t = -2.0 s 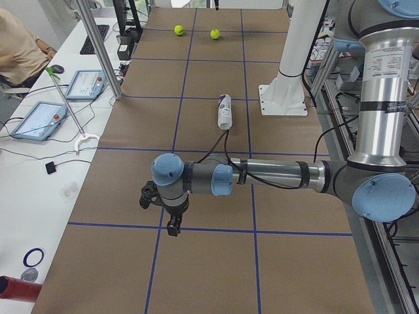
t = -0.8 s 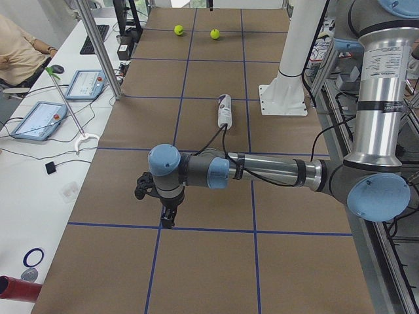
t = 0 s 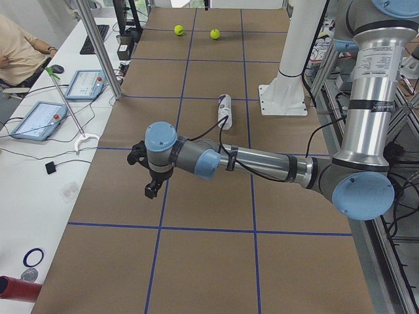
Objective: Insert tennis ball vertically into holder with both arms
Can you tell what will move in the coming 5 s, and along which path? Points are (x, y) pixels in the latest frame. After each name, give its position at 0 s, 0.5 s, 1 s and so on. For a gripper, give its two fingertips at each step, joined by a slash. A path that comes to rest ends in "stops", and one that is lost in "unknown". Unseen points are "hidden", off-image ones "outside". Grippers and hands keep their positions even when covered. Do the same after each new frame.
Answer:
robot's left gripper: (155, 194)/(169, 176) (148, 141)/(166, 132) (164, 107)/(181, 104) (192, 92)/(207, 91) (208, 91)/(223, 91) (215, 94)/(230, 95) (217, 97)/(232, 98) (218, 101)/(233, 101) (218, 102)/(233, 103) (218, 103)/(231, 104) (217, 98)/(229, 99)

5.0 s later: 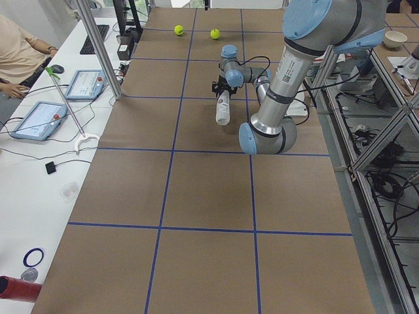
white tennis ball can: (223, 107) (221, 88) (218, 69) (208, 61) (194, 62) (188, 68) (191, 73) (193, 78) (194, 81) stops
robot's left gripper: (217, 97)/(229, 98) (213, 71)/(225, 73) (210, 49)/(223, 49) (200, 41)/(212, 40) (184, 43)/(197, 41) (175, 55)/(186, 53) (178, 59)/(189, 56) (183, 66)/(195, 63) (186, 69)/(198, 66) (185, 71)/(198, 67) (184, 74)/(198, 70)

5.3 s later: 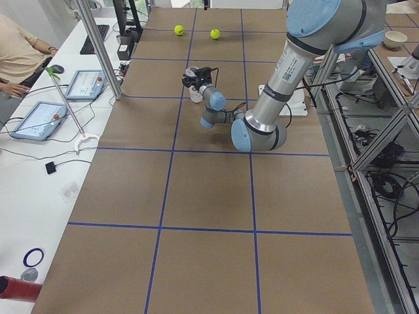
yellow tennis ball: (215, 34) (215, 34) (215, 34) (215, 34) (215, 34) (215, 34) (214, 34) (213, 35) (211, 35) (202, 32) (196, 33)
robot's right gripper: (207, 13)/(206, 7) (207, 13)/(206, 7) (207, 13)/(206, 7) (208, 18)/(207, 12) (208, 27)/(208, 21) (211, 35)/(211, 29) (216, 37)/(216, 31) (218, 39)/(217, 34) (214, 40)/(213, 36) (204, 35)/(204, 31) (195, 35)/(197, 31)

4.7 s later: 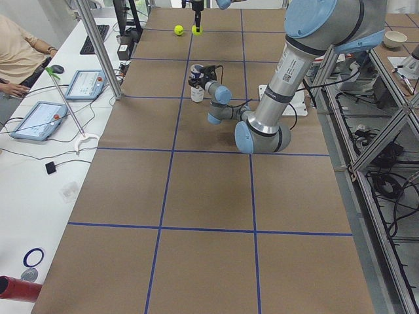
yellow tennis ball: (197, 30) (194, 36) (194, 44) (194, 51) (195, 65) (198, 88) (199, 95) stops
robot's right gripper: (199, 34)/(200, 30) (194, 39)/(196, 35) (193, 44)/(196, 41) (191, 53)/(195, 49) (194, 61)/(198, 56) (193, 62)/(199, 55) (194, 62)/(199, 54) (190, 55)/(194, 48) (183, 38)/(183, 30) (174, 28)/(172, 21) (173, 30)/(171, 23)

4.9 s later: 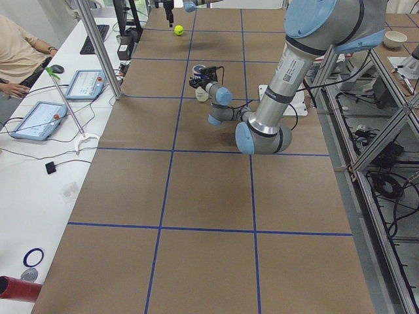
yellow tennis ball: (179, 30) (179, 30) (179, 30) (177, 29) (176, 26) (173, 24) (173, 25) (178, 32) (184, 39) (194, 50) (197, 62)
robot's right gripper: (172, 29)/(170, 23) (176, 32)/(173, 24) (180, 35)/(177, 26) (183, 36)/(180, 27) (182, 35)/(179, 28) (176, 30)/(174, 24) (173, 27)/(173, 22) (174, 30)/(176, 28) (184, 43)/(187, 41) (194, 55)/(198, 51) (198, 59)/(202, 55)

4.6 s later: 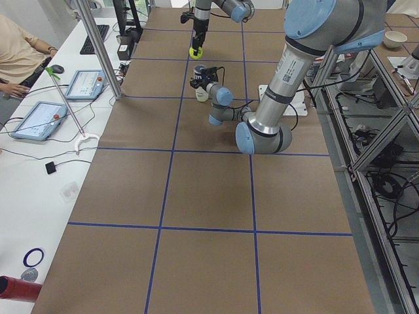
yellow tennis ball: (196, 52) (198, 64) (200, 76) (202, 86) (202, 86) (202, 86) (202, 86) (202, 86) (202, 86) hidden hidden
robot's left gripper: (192, 79)/(206, 75) (192, 79)/(206, 75) (192, 78)/(206, 75) (192, 78)/(206, 75) (192, 77)/(206, 74) (191, 77)/(205, 73) (192, 80)/(206, 76) (195, 80)/(209, 76) (194, 78)/(209, 74) (179, 90)/(194, 87) (151, 118)/(168, 113)
robot's right gripper: (195, 56)/(199, 52) (198, 59)/(202, 55) (197, 59)/(201, 54) (197, 59)/(202, 53) (194, 57)/(198, 51) (187, 45)/(188, 37) (187, 32)/(186, 24) (187, 25)/(186, 18) (187, 23)/(185, 16) (188, 19)/(187, 13) (196, 14)/(195, 8)

